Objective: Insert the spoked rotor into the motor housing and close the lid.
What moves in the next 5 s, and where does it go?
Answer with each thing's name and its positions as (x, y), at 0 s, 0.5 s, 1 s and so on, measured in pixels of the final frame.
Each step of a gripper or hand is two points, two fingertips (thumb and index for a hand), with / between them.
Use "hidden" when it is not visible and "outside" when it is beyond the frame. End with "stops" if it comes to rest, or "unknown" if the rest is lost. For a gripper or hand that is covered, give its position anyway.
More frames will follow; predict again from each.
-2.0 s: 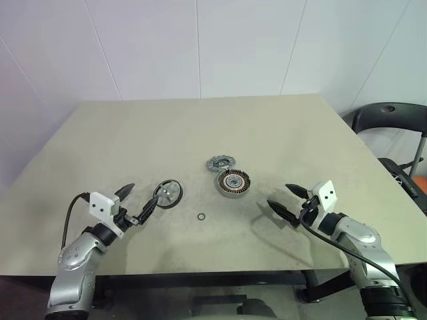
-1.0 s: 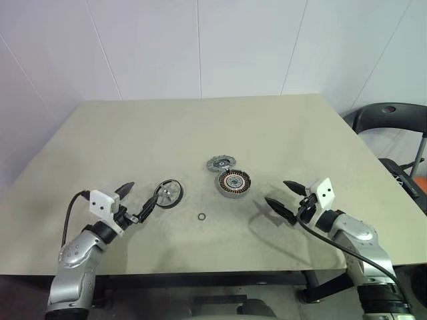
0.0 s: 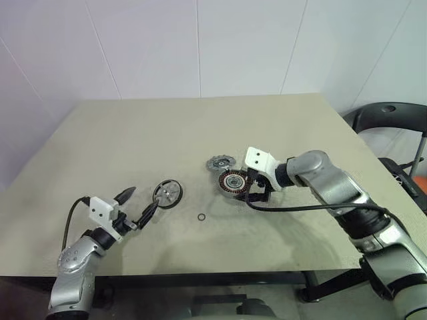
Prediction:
motor housing with copper coils: (233, 183) (233, 183) (233, 183) (230, 190) (230, 206) stops
round grey lid: (221, 163) (221, 163) (221, 163) (211, 173) (208, 186) stops
left gripper: (136, 187)/(159, 199) (135, 182)/(161, 195) (133, 177)/(160, 187) (133, 175)/(161, 185) (134, 174)/(161, 185) (146, 181)/(171, 195) (161, 190)/(183, 207) (180, 203)/(196, 223) (196, 200)/(209, 221) stops
right gripper: (242, 174)/(234, 197) (236, 178)/(234, 206) (234, 183)/(233, 205) (234, 187)/(233, 201) (234, 204)/(233, 219) (239, 197)/(237, 216) (244, 189)/(242, 213) (251, 189)/(248, 216) (257, 193)/(252, 219) stops
human hand: outside outside outside outside outside outside outside outside outside (406, 167)/(414, 173) (392, 165)/(399, 172)

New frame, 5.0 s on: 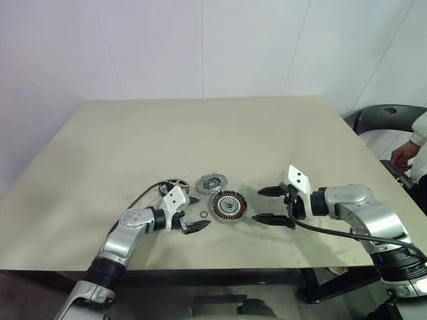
small black ring: (202, 217) (202, 211) (196, 221) (225, 198) (227, 200) (229, 203) stops
left gripper: (199, 200)/(211, 221) (203, 207)/(206, 213) (197, 217)/(199, 224) (225, 193)/(228, 201) (228, 196)/(230, 203) (231, 198)/(232, 205) (232, 199)/(232, 207) (233, 194)/(230, 209) (223, 161)/(236, 184) (173, 176)/(188, 193) (169, 183)/(184, 200)
right gripper: (257, 192)/(251, 217) (256, 192)/(251, 217) (258, 191)/(252, 215) (258, 189)/(252, 214) (258, 189)/(252, 214) (259, 189)/(252, 214) (260, 189)/(252, 214) (259, 189)/(252, 213) (256, 186)/(249, 211) (228, 193)/(225, 204) (227, 200)/(226, 203)
human hand: (392, 165)/(399, 172) (390, 166)/(398, 172) (388, 167)/(395, 174) (385, 167)/(393, 173) stops

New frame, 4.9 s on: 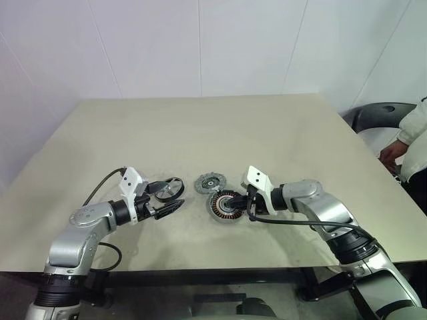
spoked metal rotor: (169, 189) (169, 189) (169, 189) (169, 189) (169, 189) (168, 189) (168, 189) (168, 189) (170, 190) (211, 163) (276, 193)
left gripper: (169, 183)/(185, 200) (167, 182)/(183, 198) (166, 182)/(183, 198) (165, 182)/(182, 198) (164, 182)/(181, 197) (154, 179)/(173, 193) (139, 180)/(159, 192) (135, 184)/(155, 197) (140, 189)/(161, 200) (162, 191)/(167, 190) (171, 188)/(175, 188)
right gripper: (227, 201)/(225, 204) (227, 198)/(226, 201) (224, 199)/(223, 202) (222, 191)/(221, 194) (223, 192)/(222, 195) (237, 195)/(237, 198) (256, 195)/(253, 207) (266, 198)/(261, 220) stops
human hand: (383, 165)/(391, 171) (383, 165)/(390, 171) (385, 167)/(393, 173) (395, 169)/(396, 173) (365, 163)/(367, 165) (339, 160)/(338, 157) (339, 161)/(333, 157) (268, 156)/(269, 160) (177, 179)/(186, 186) (217, 154)/(211, 148) (281, 183)/(272, 179)

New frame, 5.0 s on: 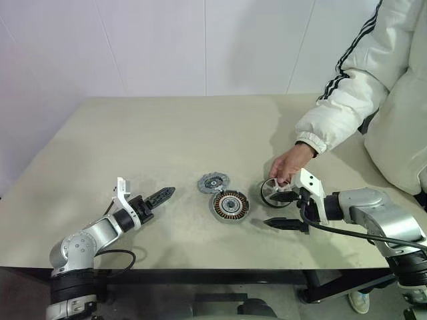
spoked metal rotor: (276, 193) (278, 193) (278, 193) (274, 192) (265, 187) (244, 183) (233, 192) (226, 197) (225, 199) (226, 204) (227, 205)
left gripper: (171, 188)/(175, 188) (151, 185)/(169, 197) (154, 167)/(170, 186) (155, 165)/(172, 185) (154, 166)/(171, 185) (153, 167)/(170, 185) (152, 169)/(170, 187) stops
right gripper: (269, 197)/(263, 222) (305, 192)/(293, 203) (284, 192)/(282, 193) (280, 192)/(278, 193) (279, 191)/(277, 192) (259, 186)/(257, 188) (247, 194)/(245, 196) (239, 199)/(237, 201) (237, 200)/(237, 203) (241, 195)/(248, 202) (244, 190)/(240, 195)
human hand: (281, 183)/(272, 179) (288, 166)/(288, 170) (373, 139)/(376, 143) (420, 163)/(422, 167) outside outside outside outside outside (408, 166)/(419, 173) (411, 170)/(421, 178)

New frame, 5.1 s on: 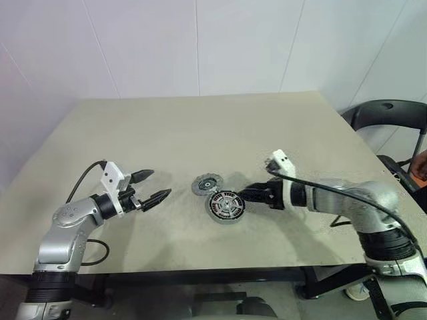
motor housing with copper coils: (226, 207) (226, 207) (226, 207) (226, 207) (226, 207) (226, 205) (225, 197) (216, 200) (207, 203) (209, 203) (212, 204)
round grey lid: (207, 185) (207, 185) (207, 185) (207, 185) (207, 185) (215, 181) (247, 166) hidden hidden (241, 193) (237, 189)
spoked metal rotor: (227, 205) (227, 205) (227, 205) (227, 205) (227, 205) (227, 203) (225, 195) (216, 198) (207, 201) (209, 202) (212, 202)
left gripper: (155, 171)/(171, 189) (156, 172)/(174, 189) (158, 172)/(176, 189) (159, 173)/(177, 191) (163, 189)/(178, 209) (165, 197)/(179, 220) (165, 194)/(179, 216) (166, 191)/(181, 212) (167, 187)/(183, 208) (168, 185)/(183, 207) (163, 185)/(178, 205)
right gripper: (244, 189)/(237, 194) (242, 190)/(239, 200) (240, 192)/(241, 207) (240, 187)/(253, 215) (241, 192)/(254, 214) (241, 198)/(250, 211) (232, 203)/(234, 209) (218, 205)/(218, 212) (205, 208)/(203, 215) (232, 164)/(217, 175) (255, 180)/(244, 197)
human hand: (412, 171)/(422, 179) (412, 172)/(422, 180) (412, 172)/(423, 180) (410, 171)/(422, 180) (416, 170)/(424, 179) outside (409, 170)/(419, 178) (394, 164)/(403, 173) (379, 159)/(387, 167) (361, 130)/(353, 133) (280, 181)/(253, 179)

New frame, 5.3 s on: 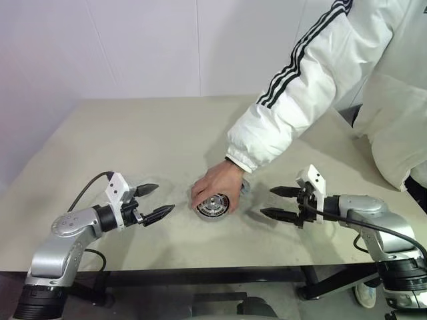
motor housing with copper coils: (213, 204) (215, 205) (216, 205) (216, 205) (216, 205) (216, 202) (221, 199) (223, 201) (214, 204) stops
round grey lid: (235, 186) hidden (213, 179) (213, 179) (213, 179) (218, 178) (227, 177) hidden hidden hidden (244, 199)
spoked metal rotor: (213, 203) (216, 203) (216, 203) (216, 203) (216, 203) (216, 201) (221, 198) (222, 200) (214, 203) stops
right gripper: (270, 190)/(260, 211) (263, 192)/(258, 216) (258, 193)/(256, 220) (239, 192)/(250, 220) (229, 199)/(245, 222) (228, 204)/(235, 215) (226, 208)/(228, 214) (222, 210)/(222, 217) (214, 209)/(212, 216) (229, 203)/(228, 208) (242, 198)/(241, 201)
human hand: (231, 211)/(193, 207) (261, 180)/(238, 186) (292, 150)/(287, 153) outside outside outside outside outside outside outside outside

